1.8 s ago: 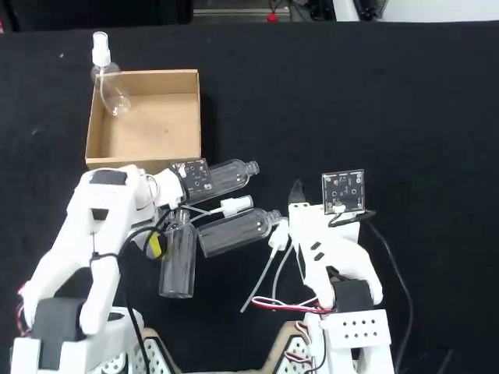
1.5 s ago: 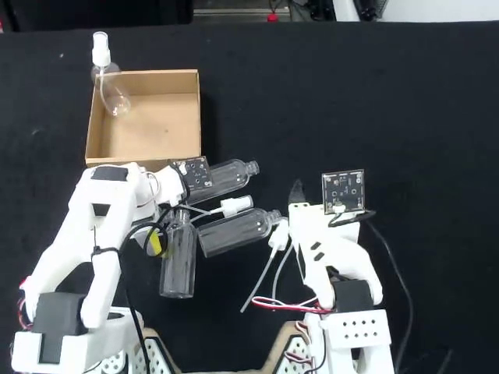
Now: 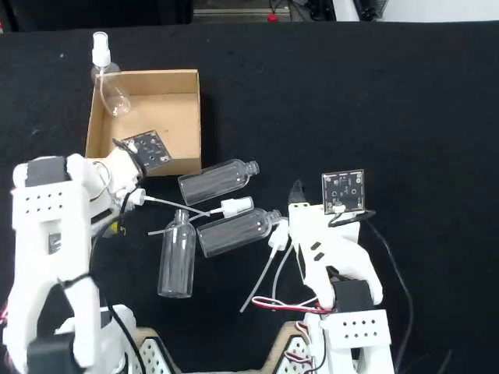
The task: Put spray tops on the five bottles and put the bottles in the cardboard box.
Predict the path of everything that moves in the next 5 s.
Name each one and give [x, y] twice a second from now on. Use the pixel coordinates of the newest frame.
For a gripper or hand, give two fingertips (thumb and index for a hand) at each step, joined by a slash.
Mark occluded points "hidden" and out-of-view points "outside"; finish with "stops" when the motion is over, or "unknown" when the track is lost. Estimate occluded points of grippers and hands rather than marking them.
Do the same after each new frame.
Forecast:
clear plastic bottle: [97, 222] [120, 216] [139, 212] [141, 217] [136, 220] [136, 221] [136, 221] [139, 218] [147, 204] [150, 162] [202, 182]
white spray top: [294, 243] [294, 243] [294, 243] [294, 243] [294, 243] [294, 243] [295, 236] [298, 202] [309, 159] [311, 132] [327, 98]
left gripper: [94, 209]/[122, 231] [114, 195]/[149, 207] [131, 184]/[171, 187] [128, 187]/[170, 190] [120, 190]/[162, 191] [120, 191]/[162, 192] [120, 191]/[162, 192] [124, 187]/[166, 190] [132, 175]/[175, 178] [132, 149]/[178, 151] [194, 155]/[235, 175]
right gripper: [297, 180]/[300, 180] [299, 178]/[302, 178] [302, 179]/[306, 179] [303, 194]/[316, 193] [296, 214]/[317, 214] [293, 221]/[313, 223] [294, 214]/[311, 217] [296, 176]/[312, 178] [307, 131]/[323, 132] [311, 101]/[329, 103] [320, 62]/[345, 68]

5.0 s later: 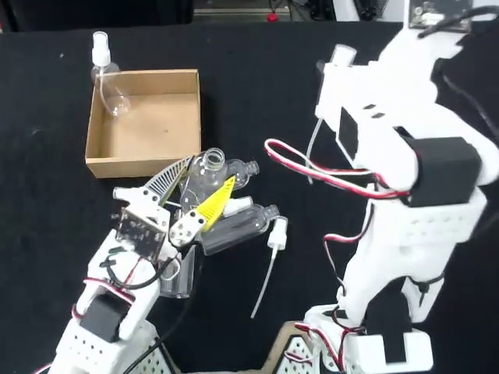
clear plastic bottle: [202, 182] [207, 171] [208, 175] stops
white spray top: [327, 98] [286, 63] [231, 47] [219, 44] [206, 54] [190, 67] [187, 69] [189, 69] [192, 68] [192, 73] [197, 88]
left gripper: [194, 155]/[235, 175] [186, 147]/[228, 159] stops
right gripper: [320, 62]/[345, 68] [274, 33]/[307, 29] [215, 20]/[250, 12] [198, 18]/[236, 8] [184, 29]/[221, 17] [168, 42]/[203, 29] [165, 44]/[200, 31] [168, 43]/[202, 31] [172, 43]/[204, 32] [172, 51]/[203, 40] [176, 67]/[207, 56]

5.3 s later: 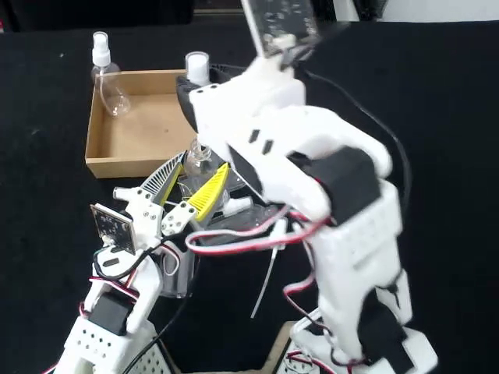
clear plastic bottle: [207, 177] [207, 177] [207, 177] [207, 177] [206, 177] [205, 178] [206, 176] [206, 176] [201, 172] [190, 165] [184, 159]
white spray top: [200, 97] [205, 130] [200, 142] [199, 141] [198, 143] [196, 148] [200, 144] [200, 144] [193, 140] [179, 133] [171, 129]
left gripper: [187, 150]/[228, 163] [187, 150]/[228, 163] [187, 150]/[228, 163] [187, 150]/[228, 163] [187, 151]/[228, 163] [186, 152]/[227, 164] [186, 150]/[227, 163] [186, 150]/[227, 163] [179, 146]/[221, 157] [165, 141]/[209, 149] [157, 137]/[202, 144]
right gripper: [179, 77]/[209, 65] [197, 85]/[231, 71] [215, 75]/[246, 63] [192, 80]/[198, 76] [185, 102]/[194, 98] [175, 120]/[184, 115] [232, 84]/[242, 79] [334, 115]/[343, 115] [318, 144]/[326, 143] [303, 156]/[311, 153] [298, 157]/[306, 156]

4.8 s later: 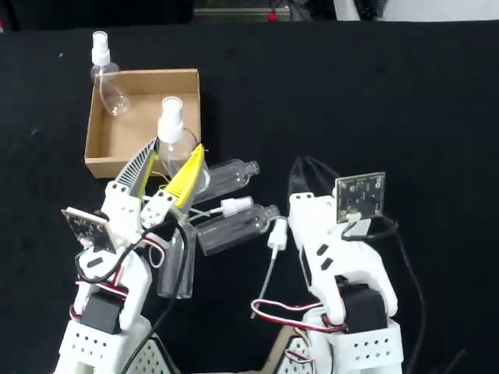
clear plastic bottle: [184, 159] [184, 159] [184, 158] [180, 171] [172, 173] [166, 150] [165, 116] [160, 94] [165, 95] [168, 92] [167, 91]
white spray top: [172, 129] [171, 130] [171, 131] [173, 139] [170, 139] [168, 113] [168, 76] [162, 58] [167, 62] stops
left gripper: [157, 137]/[202, 144] [157, 137]/[202, 144] [157, 136]/[202, 143] [158, 150]/[200, 155] [153, 151]/[195, 156] [147, 125]/[193, 133] [146, 92]/[193, 98] [142, 75]/[187, 79] [149, 78]/[190, 82] [154, 77]/[193, 80] [152, 75]/[191, 77]

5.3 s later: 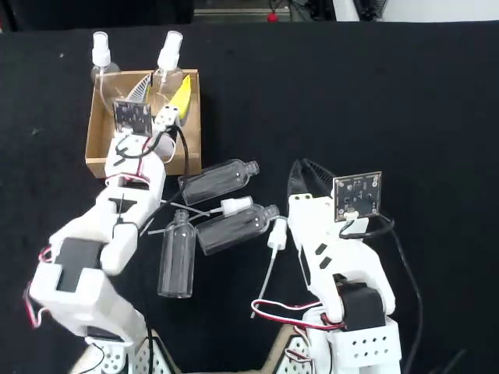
clear plastic bottle: [166, 90] [172, 85] [175, 84] [172, 77] [171, 74] [174, 84] [176, 82] stops
white spray top: [168, 59] [174, 57] [176, 55] [173, 49] [171, 47] [174, 57] [177, 55] [177, 54] stops
left gripper: [151, 73]/[189, 75] [157, 69]/[193, 71] [160, 68]/[196, 69] [157, 60]/[193, 61] [155, 56]/[191, 57] [158, 67]/[193, 68] [162, 64]/[196, 66] stops
human hand: outside [156, 364]/[146, 344] [154, 351]/[147, 330] [154, 350]/[148, 328] [156, 347]/[150, 326] [167, 338]/[161, 318] [178, 333]/[172, 314] [179, 332]/[172, 313] [179, 330]/[173, 312] [179, 330]/[173, 312] [174, 334]/[168, 317]

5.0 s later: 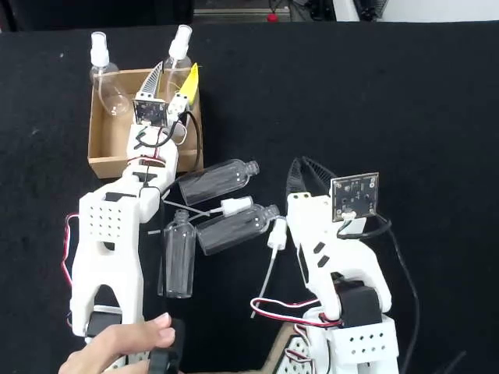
left gripper: [162, 61]/[196, 63] [162, 61]/[196, 63] [163, 61]/[197, 63] [163, 61]/[198, 63] [164, 62]/[203, 65] [165, 64]/[210, 70] [163, 68]/[208, 73] [156, 70]/[201, 74] [148, 74]/[193, 77] [145, 86]/[191, 91] [141, 99]/[189, 104]
human hand: [174, 334]/[168, 317] [173, 335]/[168, 318] [174, 335]/[169, 319] [174, 336]/[170, 319] [172, 338]/[168, 321] [166, 340]/[162, 324] [152, 341]/[148, 324] [136, 343]/[134, 325] [128, 354]/[126, 336] outside outside

